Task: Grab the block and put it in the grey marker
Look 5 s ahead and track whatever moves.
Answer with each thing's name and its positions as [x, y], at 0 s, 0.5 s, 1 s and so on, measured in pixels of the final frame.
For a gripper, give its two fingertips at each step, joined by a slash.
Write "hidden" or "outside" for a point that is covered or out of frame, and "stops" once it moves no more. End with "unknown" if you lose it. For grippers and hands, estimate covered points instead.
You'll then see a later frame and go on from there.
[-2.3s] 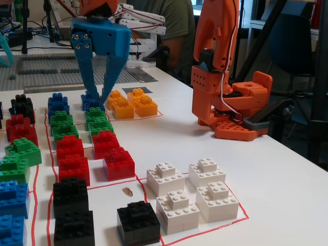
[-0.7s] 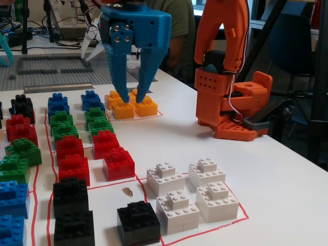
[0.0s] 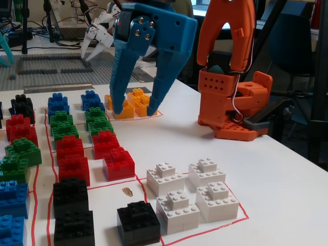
black lego block: [138, 223] [138, 223] [138, 223] [138, 223] [138, 223] [138, 223] [138, 223] [141, 223] [146, 223] [147, 211] [132, 158]
white lego block: [177, 212] [177, 212] [177, 212] [177, 212] [178, 212] [180, 212] [181, 213] [188, 212] [193, 212] [194, 212] [197, 211]
white lego block: [217, 202] [217, 202] [217, 202] [217, 202] [217, 202] [217, 202] [217, 202] [218, 202] [220, 201] [221, 201] [225, 201]
gripper: [151, 118]/[132, 117] [148, 132]/[128, 129] [144, 149]/[123, 147] [144, 172]/[124, 172] [142, 180]/[119, 180] [154, 192]/[122, 193] [165, 200]/[132, 201] [167, 209]/[135, 211] [166, 220]/[140, 222] [166, 220]/[143, 222] [162, 157]/[141, 158]

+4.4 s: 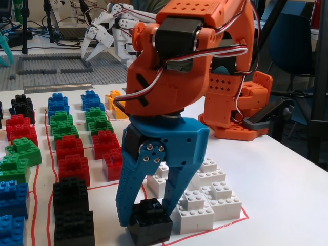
black lego block: [150, 222] [135, 168] [121, 115] [112, 73] [125, 75] [134, 73] [140, 74] [139, 81] [137, 87] stops
white lego block: [194, 212] [196, 211] [199, 211] stops
white lego block: [220, 201] [225, 201] [229, 201] [232, 201] stops
gripper: [166, 220]/[143, 222] [166, 169]/[146, 171] [128, 100]/[109, 98] [120, 75]/[106, 73] [130, 77]/[119, 75] [141, 74]/[131, 73] [146, 76]/[135, 75] [144, 90]/[133, 90] [142, 85]/[122, 84] [143, 81]/[120, 79] [130, 61]/[128, 61]

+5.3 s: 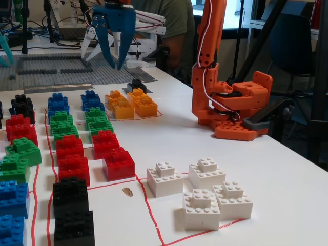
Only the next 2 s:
gripper: [117, 71]/[116, 71] [108, 89]/[108, 89] [113, 95]/[113, 95] [105, 94]/[105, 94] [107, 94]/[107, 94]

